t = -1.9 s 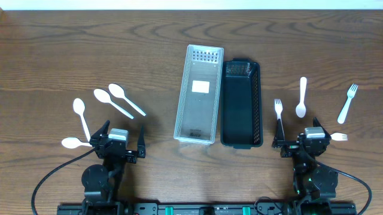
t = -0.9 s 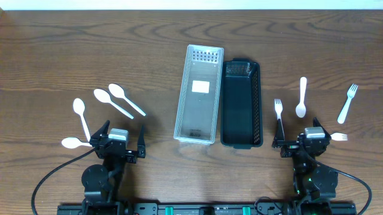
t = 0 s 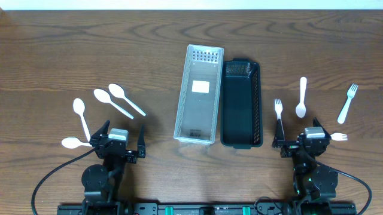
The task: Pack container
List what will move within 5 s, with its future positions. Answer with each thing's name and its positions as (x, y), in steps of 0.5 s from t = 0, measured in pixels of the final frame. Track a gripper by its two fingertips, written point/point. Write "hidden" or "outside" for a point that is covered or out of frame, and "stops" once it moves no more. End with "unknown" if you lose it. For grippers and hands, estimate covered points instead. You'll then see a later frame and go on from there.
clear plastic basket: (199, 94) (199, 94) (199, 94) (199, 94) (199, 94) (199, 94) (199, 94) (198, 95) (194, 96) (188, 97) (188, 97)
black plastic basket: (241, 103) (241, 103) (241, 103) (241, 103) (241, 103) (241, 103) (241, 103) (238, 103) (233, 103) (228, 103) (227, 103)
robot's left gripper: (109, 122)/(141, 127) (109, 122)/(141, 127) (110, 121)/(141, 124) (104, 90)/(136, 88) (129, 84)/(131, 83) (153, 96)/(154, 96) (174, 115)/(174, 115) (178, 117)/(178, 117) (146, 100)/(147, 100) (141, 98)/(142, 98) (125, 92)/(147, 93)
robot's right gripper: (279, 119)/(313, 118) (279, 119)/(312, 118) (275, 118)/(306, 117) (278, 85)/(309, 88) (280, 87)/(289, 87) (272, 100)/(272, 100) (259, 102)/(260, 102) (255, 101)/(257, 101) (250, 101)/(252, 101) (243, 101)/(245, 100) (275, 84)/(300, 88)

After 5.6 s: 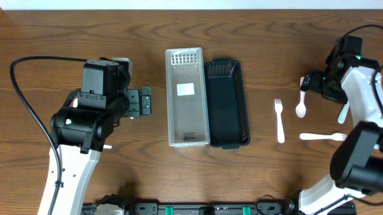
white plastic spoon: (302, 99) (302, 99) (302, 99) (302, 99) (302, 99) (304, 99) (291, 78) (262, 77) (224, 98) (214, 106) (214, 106)
robot's right gripper: (305, 88)/(331, 98) (294, 97)/(318, 106) (294, 100)/(314, 107) (295, 99)/(313, 106) (296, 99)/(311, 104) (303, 101)/(305, 102) (294, 100)/(295, 100) (246, 65)/(248, 65) (216, 102)/(222, 101) (241, 70)/(255, 71) (345, 72)/(364, 84)

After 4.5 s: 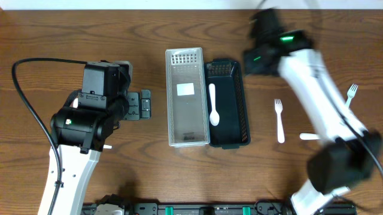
pale mint plastic fork: (348, 103) (348, 103) (348, 103) (348, 103) (348, 103) (348, 103) (330, 83) (277, 61) (233, 80) (225, 95) (221, 101)
robot's right gripper: (249, 64)/(263, 65) (346, 75)/(365, 87) (352, 95)/(371, 108) (343, 98)/(361, 111) (344, 101)/(354, 108) (348, 104)/(350, 105) (331, 89)/(332, 90) (259, 59)/(261, 59) (226, 88)/(228, 88) (217, 98)/(226, 97) (267, 61)/(281, 66)

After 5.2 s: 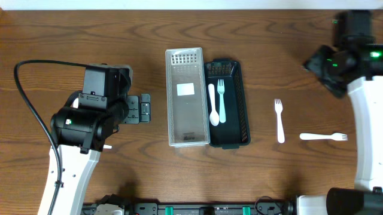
robot's right gripper: (313, 66)/(331, 84) (335, 102)/(345, 131) (325, 119)/(332, 146) (333, 122)/(337, 149) (339, 128)/(341, 153) (344, 131)/(347, 155) (344, 131)/(347, 155) (342, 129)/(346, 153) (336, 126)/(342, 148) (335, 129)/(338, 141) (333, 128)/(334, 134)

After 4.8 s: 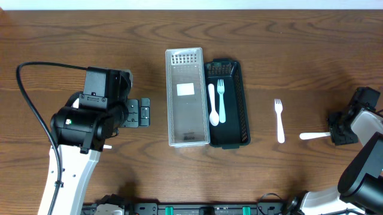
white plastic fork: (323, 134) (314, 128) (306, 122) (259, 112) (231, 109) (231, 115) (231, 121) stops
robot's right gripper: (334, 129)/(336, 137) (333, 123)/(334, 129) (308, 109)/(312, 113) (245, 72)/(251, 73) (221, 99)/(229, 98) (218, 91)/(231, 90) (274, 79)/(306, 79) (269, 105)/(299, 103) (261, 119)/(287, 118) (263, 111)/(289, 111) (268, 108)/(284, 108)

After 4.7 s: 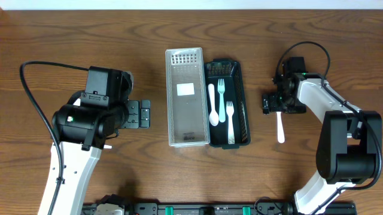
white plastic fork: (279, 121) (279, 121) (278, 121) (278, 121) (277, 108) (253, 104) (230, 112) (227, 114) stops
robot's left gripper: (112, 109)/(145, 110) (112, 109)/(145, 110) (112, 109)/(145, 110) (112, 109)/(145, 111) (112, 108)/(145, 110) (112, 108)/(145, 110) (112, 108)/(145, 110) (112, 109)/(145, 110) (72, 116)/(109, 104) (50, 139)/(64, 108) (69, 151)/(77, 124)
robot's right gripper: (265, 109)/(288, 109) (269, 108)/(282, 108) (271, 108)/(279, 108) (272, 108)/(278, 108) (272, 90)/(278, 90) (243, 67)/(249, 68) (225, 96)/(233, 96) (215, 81)/(240, 78) (275, 50)/(308, 54) (298, 61)/(331, 68) (296, 64)/(329, 71)

